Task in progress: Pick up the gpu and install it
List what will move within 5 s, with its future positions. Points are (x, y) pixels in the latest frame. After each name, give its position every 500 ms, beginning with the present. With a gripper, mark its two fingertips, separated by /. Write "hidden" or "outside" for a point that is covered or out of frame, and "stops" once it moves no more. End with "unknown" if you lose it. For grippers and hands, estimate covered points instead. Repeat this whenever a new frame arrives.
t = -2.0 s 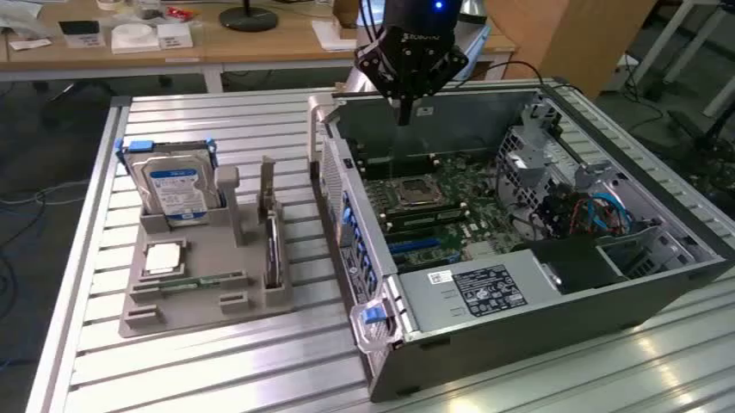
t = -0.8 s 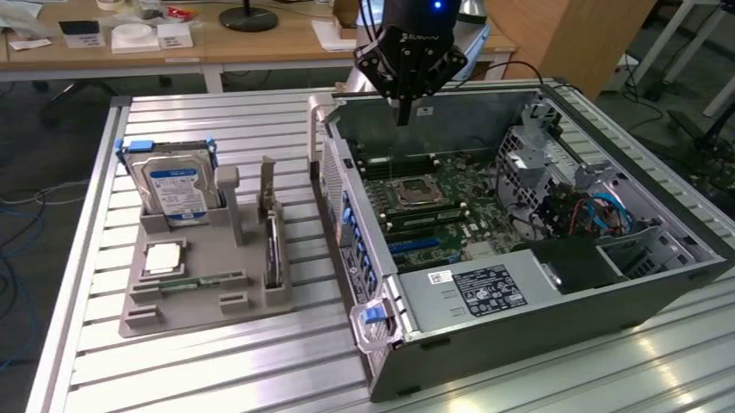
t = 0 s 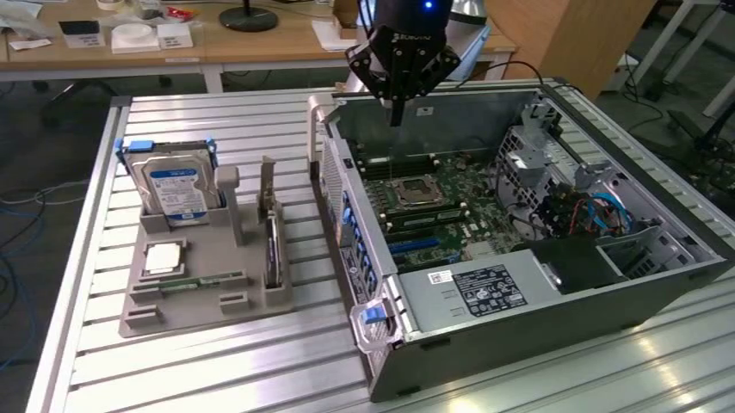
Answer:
gripper: (392, 122)/(392, 122) (387, 123)/(387, 123) (384, 123)/(384, 123) (381, 123)/(381, 123) (378, 123)/(378, 123) (376, 124)/(376, 124) (373, 124)/(373, 124) (369, 124)/(368, 124) (363, 125)/(362, 125) stops

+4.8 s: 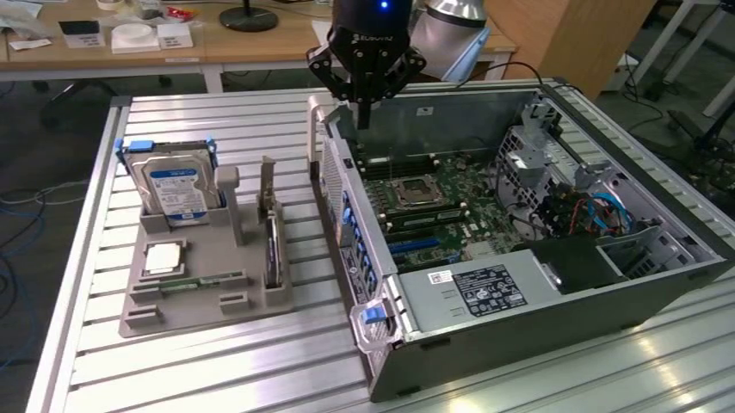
gripper: (360, 125)/(360, 125) (356, 126)/(356, 126) (350, 126)/(350, 126) (343, 127)/(342, 127) (337, 128)/(336, 128) (328, 128)/(327, 128) (318, 129)/(317, 129) (309, 130)/(308, 130) (302, 131)/(301, 131) (293, 131)/(293, 131) (283, 132)/(282, 132)

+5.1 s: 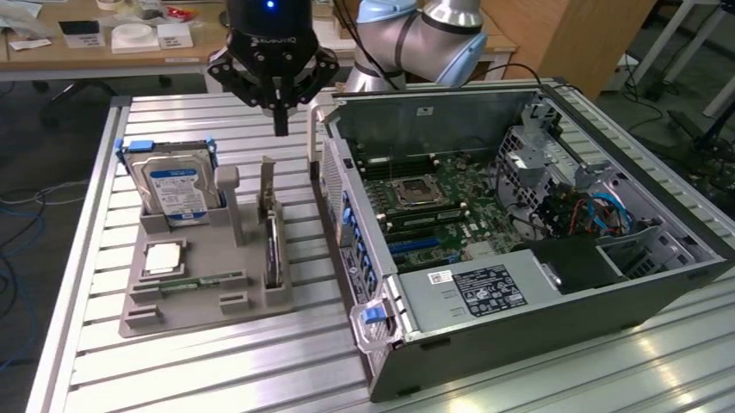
gripper: (281, 132)/(281, 132) (274, 133)/(273, 133) (269, 134)/(268, 134) (266, 134)/(265, 134) (266, 134)/(265, 134) (265, 134)/(265, 134) (266, 137)/(265, 137) (266, 139)/(265, 139) (266, 141)/(266, 141) stops

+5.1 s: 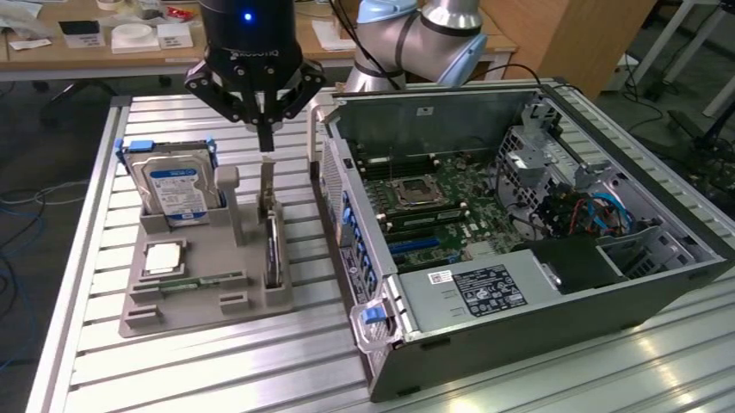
gripper: (267, 148)/(266, 148) (267, 151)/(266, 151) (265, 156)/(264, 156) (263, 159)/(262, 159) (260, 162)/(259, 162) (258, 165)/(257, 165) (257, 169)/(256, 169) (257, 169)/(256, 169) (257, 169)/(256, 169) (257, 169)/(256, 169) (263, 169)/(250, 170)

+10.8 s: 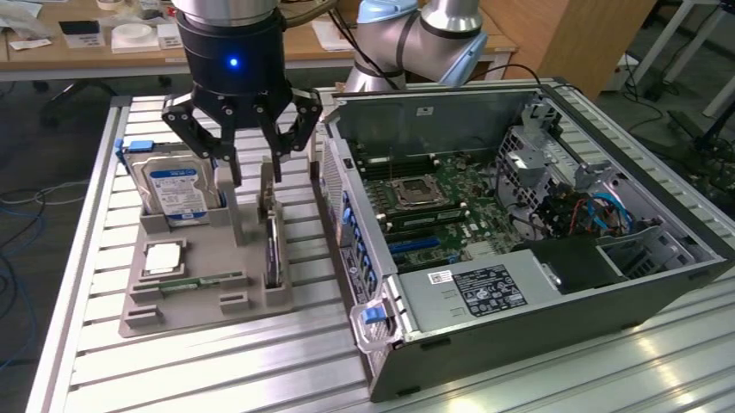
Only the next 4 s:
gripper: (276, 178)/(240, 181) (276, 180)/(240, 183) (276, 182)/(240, 185) (276, 184)/(241, 187) (277, 189)/(242, 192) (277, 195)/(243, 198) (278, 200)/(244, 203) stops

